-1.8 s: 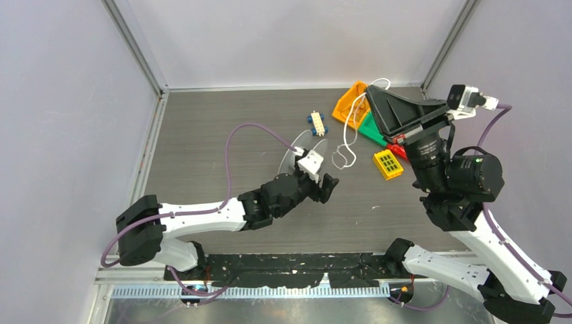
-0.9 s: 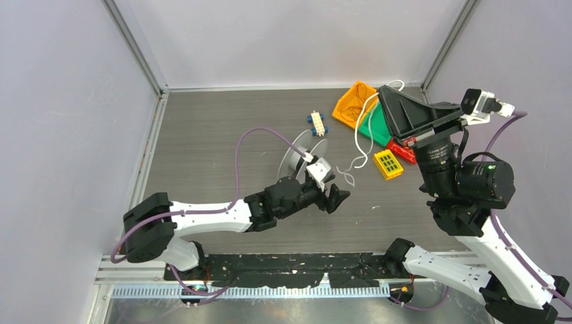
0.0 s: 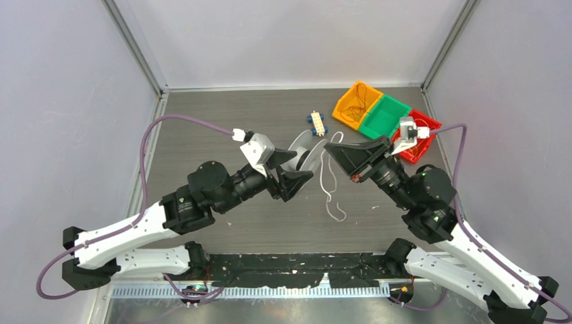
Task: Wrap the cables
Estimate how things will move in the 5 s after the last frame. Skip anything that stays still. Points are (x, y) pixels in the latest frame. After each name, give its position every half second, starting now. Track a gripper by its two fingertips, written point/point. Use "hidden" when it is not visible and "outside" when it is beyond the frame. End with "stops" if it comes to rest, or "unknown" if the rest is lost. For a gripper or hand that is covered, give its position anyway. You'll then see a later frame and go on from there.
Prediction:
white cable: (330, 177) (331, 176) (335, 182) (332, 183) (330, 183) (319, 190) (313, 192) (308, 189) (305, 187) (318, 168) (332, 149)
robot's left gripper: (299, 155)/(313, 173) (312, 163)/(325, 181) (320, 166)/(331, 181) (321, 162)/(332, 179) (332, 169)/(340, 182) (321, 172)/(321, 173) (310, 165)/(311, 165) (305, 167)/(305, 167) (299, 163)/(299, 164) (291, 160)/(292, 160) (288, 158)/(288, 158)
robot's right gripper: (326, 143)/(326, 143) (330, 151)/(330, 151) (333, 153)/(333, 153) (333, 156)/(333, 156) (332, 156)/(332, 156) (326, 171)/(326, 171) (334, 187)/(342, 177) (304, 205)/(312, 186) (297, 200)/(298, 199) (349, 135)/(350, 135) (344, 132)/(345, 132)

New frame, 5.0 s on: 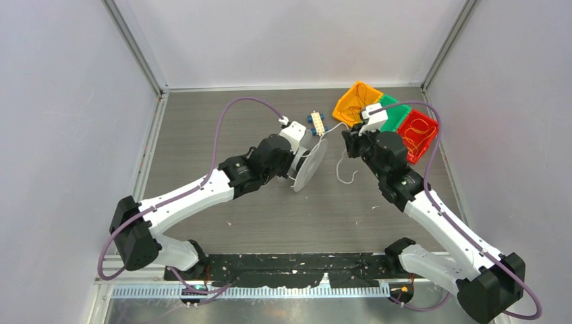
white cable: (332, 149) (332, 146) (328, 147) (323, 149) (318, 150) stops
robot's left gripper: (288, 158)/(288, 159) (289, 154)/(291, 155) (284, 152)/(294, 159) (279, 150)/(295, 161) (275, 154)/(293, 166) (278, 155)/(295, 168) (279, 151)/(296, 164) (280, 153)/(294, 162) (282, 155)/(293, 162) (285, 156)/(293, 161) (288, 159)/(291, 161)
robot's right gripper: (344, 133)/(345, 132) (340, 130)/(341, 130) (335, 133)/(336, 133) (322, 122)/(322, 122) (306, 120)/(307, 120) (303, 117)/(304, 117) (300, 118)/(301, 118) (299, 118)/(300, 118) (300, 124)/(300, 124) (302, 126)/(302, 126) (308, 124)/(309, 124)

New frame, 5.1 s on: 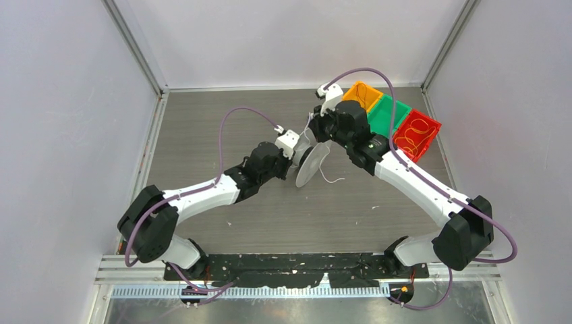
white cable: (315, 150) (318, 152) (313, 154) (306, 157) (298, 155) (299, 154) (302, 152) (304, 154) (299, 158) (277, 172) (273, 171)
white spool: (306, 159) (306, 159) (293, 162) (280, 173) (283, 166) (285, 163) (288, 160) (285, 159) (277, 161) (275, 157) (275, 151)
robot's left gripper: (288, 159)/(291, 161) (290, 159)/(292, 160) (276, 164)/(277, 165) (261, 176)/(262, 177) (264, 169)/(265, 170) (266, 166)/(268, 166) (266, 169)/(269, 171) (266, 173)/(267, 173) (254, 169)/(255, 170) (254, 163)/(255, 164) (255, 160)/(256, 161)
robot's right gripper: (310, 124)/(310, 124) (317, 127)/(317, 127) (323, 133)/(323, 133) (316, 155)/(316, 155) (314, 170)/(315, 170) (315, 168)/(315, 168) (315, 168)/(316, 167) (319, 156)/(319, 156) (316, 159)/(317, 159) (286, 189)/(292, 176) (285, 198)/(292, 182)

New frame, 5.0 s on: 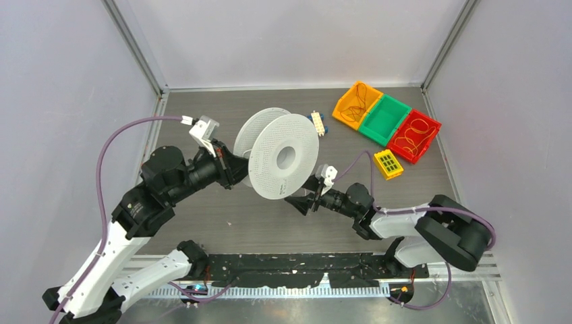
white cable: (273, 172) (273, 159) (254, 151) (251, 157) (256, 167) (262, 172) (260, 173) (258, 163) (256, 158) stops
white spool: (276, 153) (261, 129) (242, 110) (247, 142) (258, 169) (263, 182) (258, 178) (249, 158) (246, 149) (250, 148) (251, 148)
robot's left gripper: (256, 161)/(256, 162) (244, 143)/(245, 144) (231, 126)/(232, 125) (235, 155)/(236, 155) (240, 176)/(241, 177) (245, 184)/(245, 185) (240, 179)/(241, 180) (232, 160)/(233, 161) (231, 157)/(232, 157) (234, 157)/(235, 157) (235, 152)/(236, 152)
robot's right gripper: (285, 197)/(293, 182) (286, 203)/(289, 198) (267, 212)/(267, 212) (252, 181)/(252, 181) (260, 156)/(261, 156) (286, 152)/(287, 151) (291, 174)/(291, 173) (284, 175)/(284, 174) (280, 174)/(281, 174) (271, 175)/(271, 175) (269, 168)/(269, 168)

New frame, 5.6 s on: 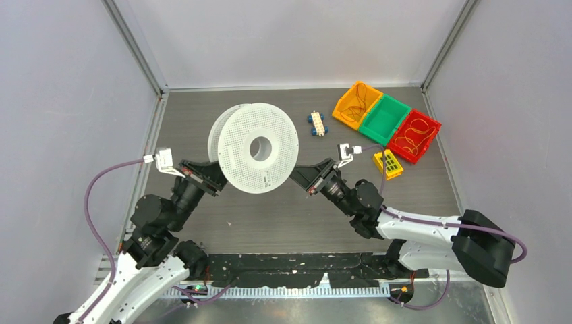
white spool: (253, 148) (258, 148) (259, 143) (262, 142) (258, 140) (245, 134) (246, 138) (252, 148) (255, 151) stops
robot's left gripper: (236, 156)/(237, 156) (241, 155)/(242, 155) (242, 151)/(243, 152) (248, 151)/(249, 151) (244, 151)/(244, 151) (230, 144)/(230, 144) (229, 147)/(230, 147) (237, 159)/(238, 159) stops
robot's right gripper: (284, 167)/(284, 167) (278, 169)/(278, 169) (286, 162)/(286, 162) (271, 160)/(271, 160) (275, 165)/(274, 166) (295, 172)/(296, 171) (291, 193)/(298, 176) (271, 209)/(271, 196) (267, 206)/(266, 196) (263, 197)/(263, 197) (264, 201)/(265, 190)

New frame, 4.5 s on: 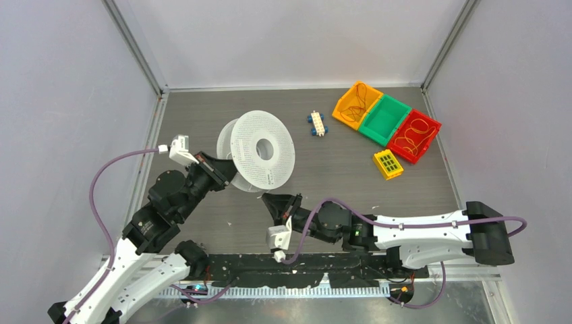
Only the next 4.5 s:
robot's right gripper: (262, 196)/(262, 196) (264, 201)/(266, 190) (265, 201)/(266, 191) (266, 200)/(266, 194) (266, 194)/(266, 193) (253, 181)/(253, 180) (250, 167)/(250, 167) (251, 163)/(252, 163) (254, 163)/(254, 163) (255, 172)/(260, 168)

